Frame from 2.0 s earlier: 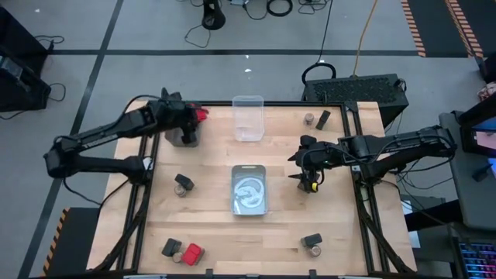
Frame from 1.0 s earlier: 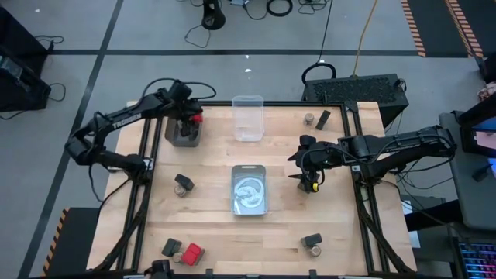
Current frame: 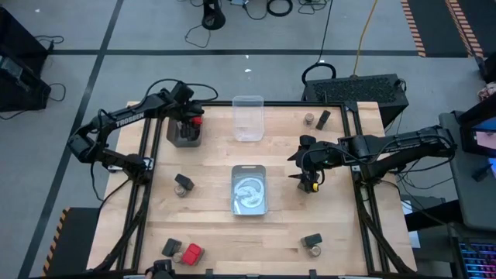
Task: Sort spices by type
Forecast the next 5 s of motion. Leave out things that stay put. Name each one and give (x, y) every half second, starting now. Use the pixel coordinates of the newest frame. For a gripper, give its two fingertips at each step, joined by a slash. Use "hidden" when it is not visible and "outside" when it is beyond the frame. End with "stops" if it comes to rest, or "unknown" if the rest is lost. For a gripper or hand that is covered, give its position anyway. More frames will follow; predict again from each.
robot's left gripper: (195, 114)/(196, 124) (193, 112)/(195, 125) (192, 119)/(193, 132) (186, 128)/(186, 129) (186, 131)/(186, 131) (182, 124)/(182, 125) (181, 127)/(181, 127) (194, 125)/(194, 125) (203, 165)/(203, 165) (200, 220)/(200, 220) (197, 246)/(197, 246)
robot's right gripper: (289, 176)/(288, 161) (288, 173)/(288, 159) (288, 173)/(288, 159) (288, 173)/(287, 159) (288, 173)/(288, 159) (288, 173)/(288, 159) (288, 173)/(288, 159) (288, 173)/(288, 159) (286, 180)/(286, 166) (279, 193)/(278, 179) (278, 203)/(275, 188)

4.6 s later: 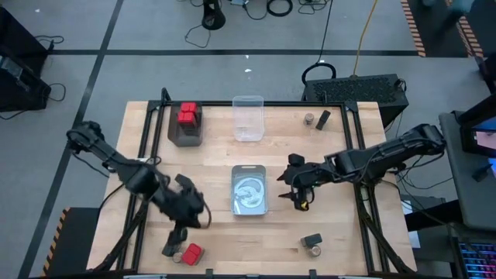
robot's left gripper: (201, 229)/(201, 229) (196, 255)/(196, 255) (201, 254)/(201, 255) (203, 251)/(204, 253) (195, 244)/(202, 255) (187, 241)/(199, 254) (185, 242)/(197, 254) (187, 246)/(199, 259) (188, 245)/(199, 257) stops

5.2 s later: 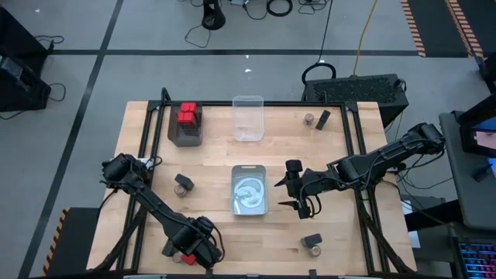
red-capped spice jar: (193, 254) (193, 254) (193, 254) (193, 254) (193, 254) (193, 254) (193, 254) (193, 254) (193, 255) (195, 251) (198, 237)
robot's left gripper: (187, 243)/(201, 256) (185, 245)/(200, 259) (185, 248)/(200, 262) (187, 246)/(201, 260) (187, 247)/(201, 260) (187, 248)/(200, 260) (186, 249)/(198, 259) (186, 250)/(198, 261) (189, 252)/(200, 263) (190, 252)/(199, 262) (196, 237)/(204, 247)

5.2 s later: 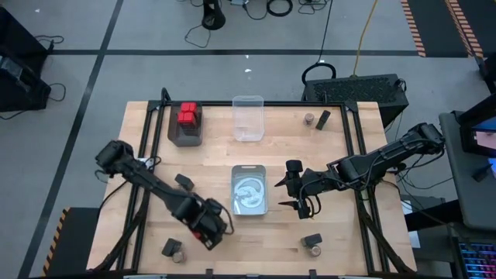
red-capped spice jar: (200, 231) (195, 191) (192, 166) (190, 140) (188, 124) (186, 127) stops
robot's left gripper: (200, 226)/(208, 235) (198, 186)/(205, 196) (186, 134)/(191, 144) (185, 117)/(186, 128) (185, 120)/(185, 131) (180, 124)/(180, 135) (185, 125)/(185, 135) stops
robot's right gripper: (279, 202)/(276, 187) (279, 202)/(276, 187) (277, 199)/(274, 183) (276, 189)/(274, 174) (276, 190)/(273, 176) (273, 186)/(272, 171) (260, 173)/(261, 159) (258, 169)/(260, 155) stops

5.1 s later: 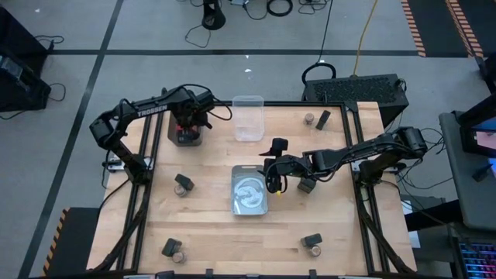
robot's left gripper: (184, 122)/(185, 133) (182, 123)/(182, 135) (176, 123)/(178, 137) (182, 120)/(185, 134) (179, 119)/(182, 134) (192, 120)/(197, 134) (216, 136)/(217, 152) (222, 165)/(219, 183) (231, 194)/(223, 212) (240, 207)/(231, 226) (241, 201)/(233, 220)
robot's right gripper: (259, 169)/(260, 155) (259, 169)/(261, 156) (259, 169)/(260, 155) (259, 169)/(260, 155) (259, 169)/(260, 155) (259, 169)/(261, 155) (260, 169)/(262, 155) (263, 180)/(265, 166) (277, 201)/(278, 186) (289, 236)/(286, 219) (297, 258)/(292, 242)

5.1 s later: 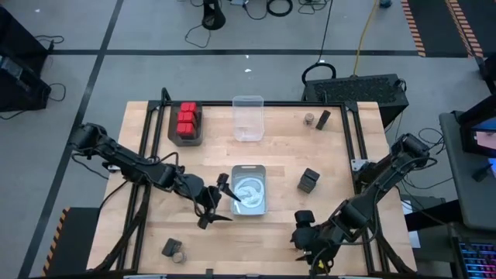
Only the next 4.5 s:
black-capped spice jar: hidden hidden (312, 241) (312, 241) (312, 241) (312, 240) (309, 237) (301, 230) (288, 220) (280, 216)
robot's left gripper: (241, 202)/(233, 220) (242, 202)/(234, 220) (242, 202)/(234, 220) (242, 202)/(234, 220) (242, 202)/(234, 220) (242, 202)/(234, 220) (242, 202)/(234, 220) (245, 203)/(237, 223) (259, 204)/(253, 224) (275, 206)/(272, 225)
robot's right gripper: (297, 260)/(292, 243) (308, 256)/(304, 241) (308, 249)/(305, 234) (318, 247)/(314, 231) (318, 244)/(316, 229) (317, 244)/(315, 230) (318, 239)/(317, 232) (307, 233)/(306, 226) (290, 226)/(291, 219) (285, 223)/(285, 216)

